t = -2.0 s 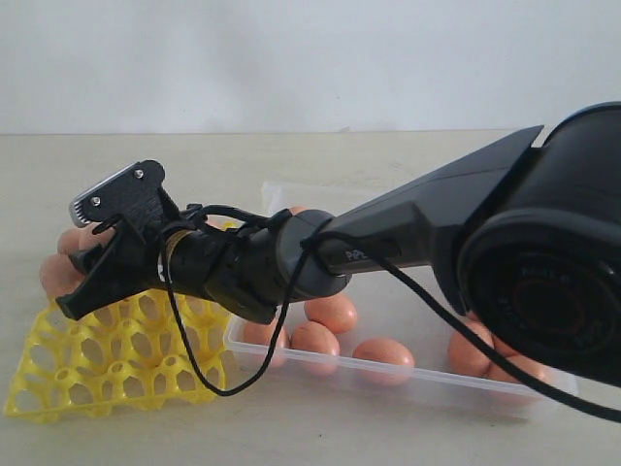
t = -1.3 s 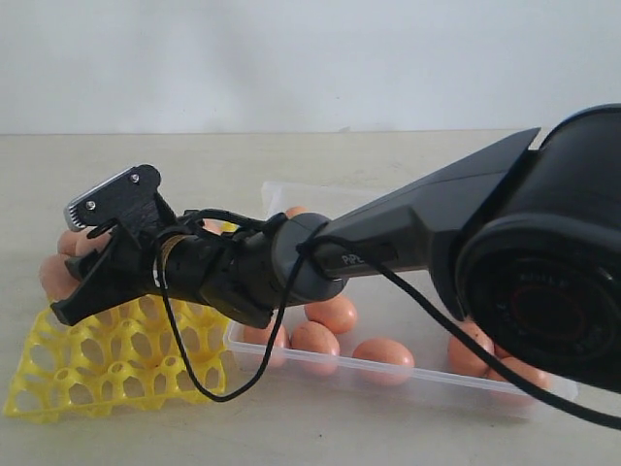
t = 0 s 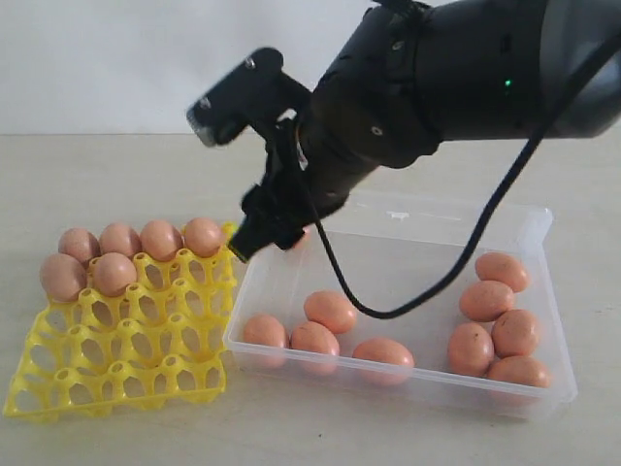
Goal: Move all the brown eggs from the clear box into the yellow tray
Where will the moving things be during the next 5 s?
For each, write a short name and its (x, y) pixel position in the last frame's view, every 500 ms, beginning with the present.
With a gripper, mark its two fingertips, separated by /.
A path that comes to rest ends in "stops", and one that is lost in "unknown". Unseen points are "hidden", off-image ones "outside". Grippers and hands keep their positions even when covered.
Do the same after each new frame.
brown egg: (331, 312) (331, 312) hidden (331, 313) (333, 317) hidden (171, 134) (161, 199) (143, 226) (141, 239) (140, 249)
brown egg: (315, 347) (315, 347) (315, 348) (313, 352) (309, 357) stops
robot's right gripper: (263, 226)/(304, 184) (314, 296)/(342, 248) (318, 321)/(339, 271) (323, 332)/(342, 282) (318, 342)/(336, 296) (297, 298)/(317, 260) (149, 159)/(192, 133) (135, 220)/(177, 200) (121, 243)/(162, 221) (110, 256)/(151, 234) (117, 268)/(156, 245)

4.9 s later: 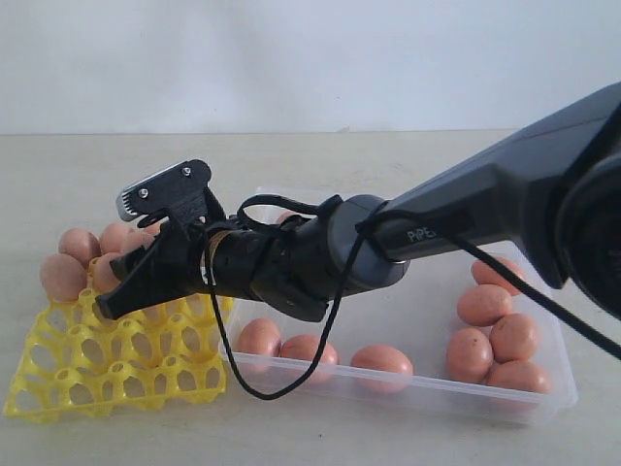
brown egg: (140, 249) hidden hidden hidden hidden (156, 269) stops
brown egg: (309, 357) (309, 357) (309, 357) (309, 357) (309, 357) (309, 357) (309, 357) (309, 357) (309, 357) (309, 354) (313, 337)
robot's right gripper: (116, 267)/(156, 245) (126, 262)/(165, 240) (127, 263)/(165, 240) (125, 267)/(170, 236) (273, 228)/(315, 192) (365, 287)/(404, 247) (402, 343)/(432, 288) (390, 341)/(411, 283) (384, 370)/(400, 312) (381, 377)/(396, 318) (379, 378)/(393, 320)

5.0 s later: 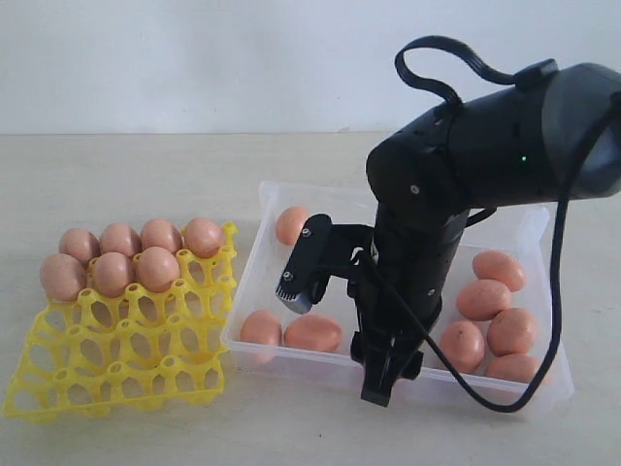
brown egg: hidden hidden (380, 355) (380, 355) (380, 355) (380, 355) (378, 354) (382, 344) (385, 334) hidden (368, 337)
robot's right gripper: (379, 378)/(393, 320) (364, 341)/(380, 285) (374, 311)/(387, 255) (375, 329)/(387, 273) (375, 340)/(387, 284) (372, 344)/(383, 290) (371, 344)/(383, 290) (383, 351)/(393, 296) (393, 333)/(405, 281) (378, 346)/(390, 294) (356, 346)/(374, 296)

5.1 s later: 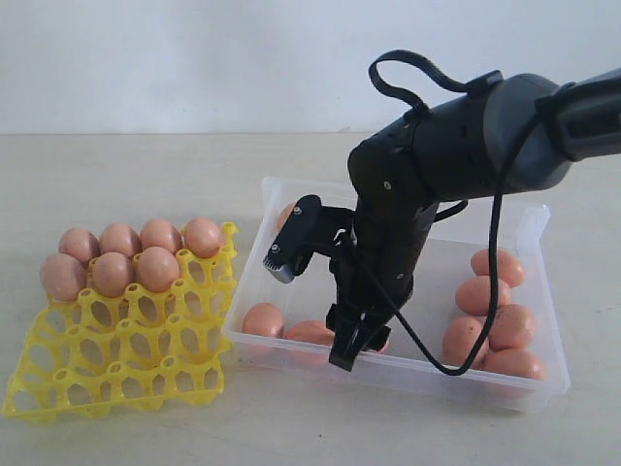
brown egg: (368, 337) (360, 346) (360, 347) hidden (168, 152) (172, 172) (178, 205) (189, 224) (194, 239) stops
robot's right gripper: (352, 346)/(372, 297) (343, 361)/(366, 313) (344, 363)/(368, 320) (306, 249)/(335, 208) (143, 155)/(188, 115) (137, 206)/(182, 171) (148, 239)/(190, 205) (168, 249)/(207, 215) (179, 266)/(216, 233) (174, 262)/(212, 229) (175, 266)/(213, 234)

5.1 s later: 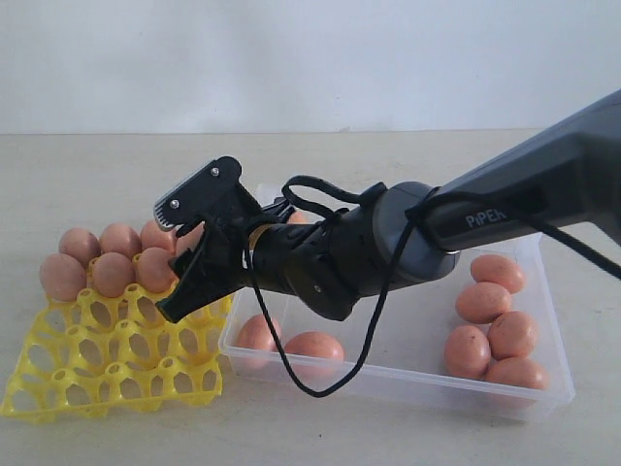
brown egg: (195, 242) (200, 254) (203, 267) stops
brown egg: (313, 354) (313, 354) (313, 354) (313, 354) (313, 354) (313, 354) (313, 354) (309, 352) (307, 343) (305, 336) (302, 329)
robot's right gripper: (175, 267)/(213, 234) (173, 267)/(214, 229) (204, 191)/(249, 150) (332, 276)/(367, 228) (323, 307)/(352, 257) (322, 331)/(338, 275) (311, 322)/(327, 266) (311, 349)/(325, 292) (308, 358)/(321, 301) (308, 364)/(319, 307) (298, 351)/(306, 307)

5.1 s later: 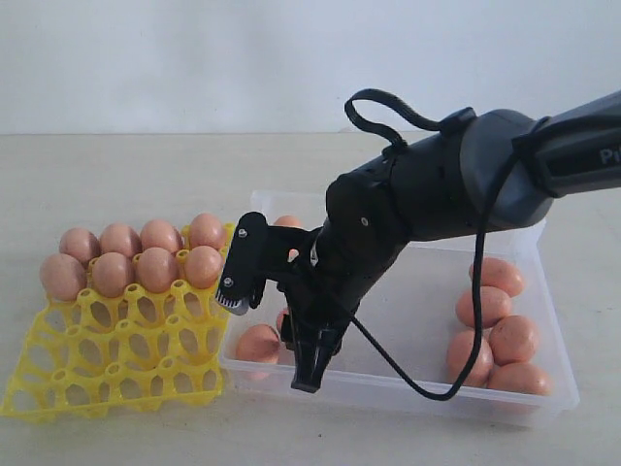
brown egg: (302, 327) (286, 278) (268, 219) (151, 179) (59, 227) (39, 268) (33, 280) (28, 293) (29, 297) (27, 295) (23, 293)
robot's right gripper: (295, 347)/(303, 302) (283, 300)/(298, 257) (255, 241)/(283, 202) (157, 175)/(201, 144) (35, 257)/(88, 220) outside/(44, 252) outside/(30, 287) (0, 316)/(44, 281) (15, 323)/(57, 287) (8, 317)/(51, 281) (3, 311)/(46, 276)

